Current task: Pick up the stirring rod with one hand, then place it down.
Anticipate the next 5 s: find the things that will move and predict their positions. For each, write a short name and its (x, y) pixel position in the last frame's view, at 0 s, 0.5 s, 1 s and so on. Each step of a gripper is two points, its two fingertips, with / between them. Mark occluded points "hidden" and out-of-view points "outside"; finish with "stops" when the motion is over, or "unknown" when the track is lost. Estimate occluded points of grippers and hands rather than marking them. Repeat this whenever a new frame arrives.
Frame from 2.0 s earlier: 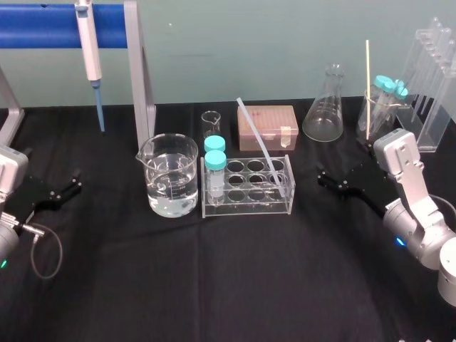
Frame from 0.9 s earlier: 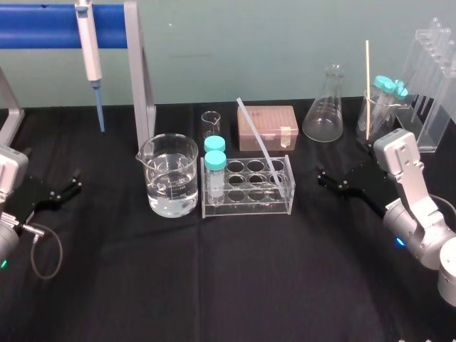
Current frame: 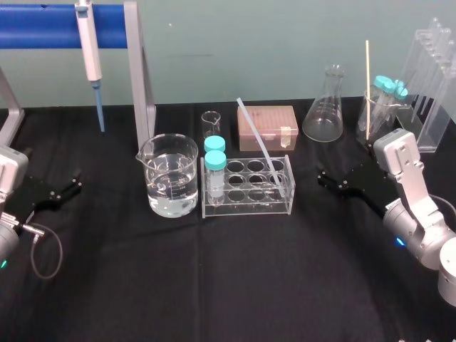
robot's right gripper: (317, 162)/(355, 140) (317, 162)/(355, 140) (318, 159)/(356, 137) (305, 138)/(342, 113) (282, 120)/(314, 91) (256, 119)/(283, 91) (244, 124)/(267, 98) (237, 132)/(258, 109) (239, 135)/(260, 113) stops

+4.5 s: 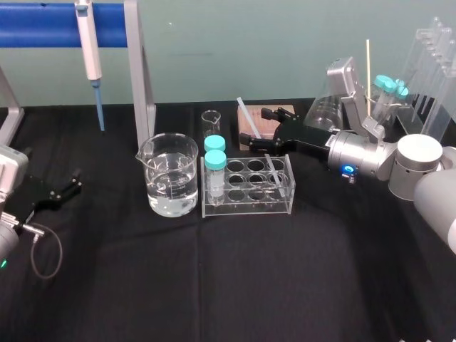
translucent white stirring rod: (262, 148) (264, 147) (265, 146) (266, 146) (269, 137) (276, 115) (283, 93) (295, 102) (302, 121) stops
robot's right gripper: (239, 135)/(259, 113) (241, 132)/(257, 115) (246, 127)/(253, 120) (250, 125)/(252, 123) (250, 123)/(252, 121) (257, 95)/(260, 93) (270, 67)/(272, 65) (285, 80)/(289, 77) (291, 101)/(295, 99) stops

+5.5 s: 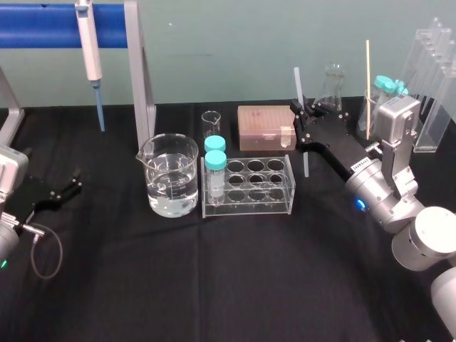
translucent white stirring rod: (303, 122) (303, 122) (303, 122) (303, 122) (299, 120) (291, 117) (282, 113) (272, 114) (268, 120) (268, 126) (268, 132)
robot's right gripper: (293, 100)/(296, 98) (293, 100)/(296, 98) (293, 100)/(296, 98) (293, 100)/(296, 98) (292, 99)/(296, 97) (282, 93)/(286, 90) (270, 91)/(273, 88) (259, 93)/(263, 91) (256, 100)/(259, 98) (254, 111)/(257, 109) (255, 118)/(258, 116)

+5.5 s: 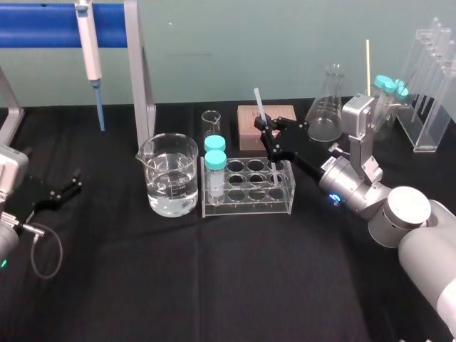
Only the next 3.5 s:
translucent white stirring rod: (269, 138) (267, 140) (266, 143) stops
robot's right gripper: (255, 118)/(258, 116) (254, 118)/(258, 115) (246, 122)/(262, 109) (240, 127)/(269, 105) (245, 117)/(276, 94) (291, 104)/(328, 93) (309, 127)/(346, 122) (308, 129)/(345, 124)

